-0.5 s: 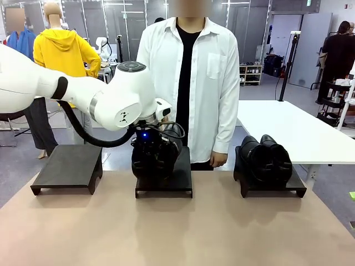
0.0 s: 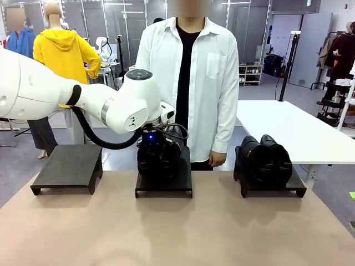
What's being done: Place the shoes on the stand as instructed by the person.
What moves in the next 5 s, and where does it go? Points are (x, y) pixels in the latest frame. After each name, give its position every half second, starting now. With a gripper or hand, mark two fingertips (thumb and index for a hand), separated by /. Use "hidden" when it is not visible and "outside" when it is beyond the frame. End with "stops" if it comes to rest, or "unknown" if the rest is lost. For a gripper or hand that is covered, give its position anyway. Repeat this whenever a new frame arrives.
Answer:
mannequin in dark red top: (342, 48) (335, 45) (328, 42) (319, 41) (305, 43) (292, 45) (279, 49) (263, 54) (235, 56) (214, 58) hidden
robot's left gripper: (160, 158)/(158, 158) (161, 163)/(159, 163) (169, 162)/(153, 162) (173, 158)/(155, 159) (173, 156)/(151, 158) (174, 156)/(152, 157) (174, 156)/(152, 157) (174, 155)/(152, 157) (162, 136)/(136, 138) (116, 133)/(89, 142) (62, 135)/(42, 156)

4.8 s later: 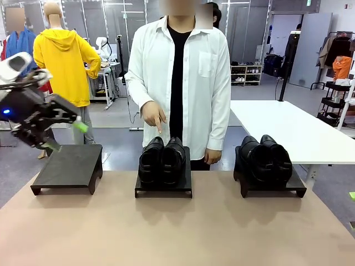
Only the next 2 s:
hand on the left: (166, 122)/(161, 133) (159, 133)/(154, 141) (151, 144)/(148, 149) (144, 154)/(141, 157) (144, 156)/(140, 158)
robot's left gripper: (84, 131)/(60, 147) (21, 144)/(11, 171) outside outside outside

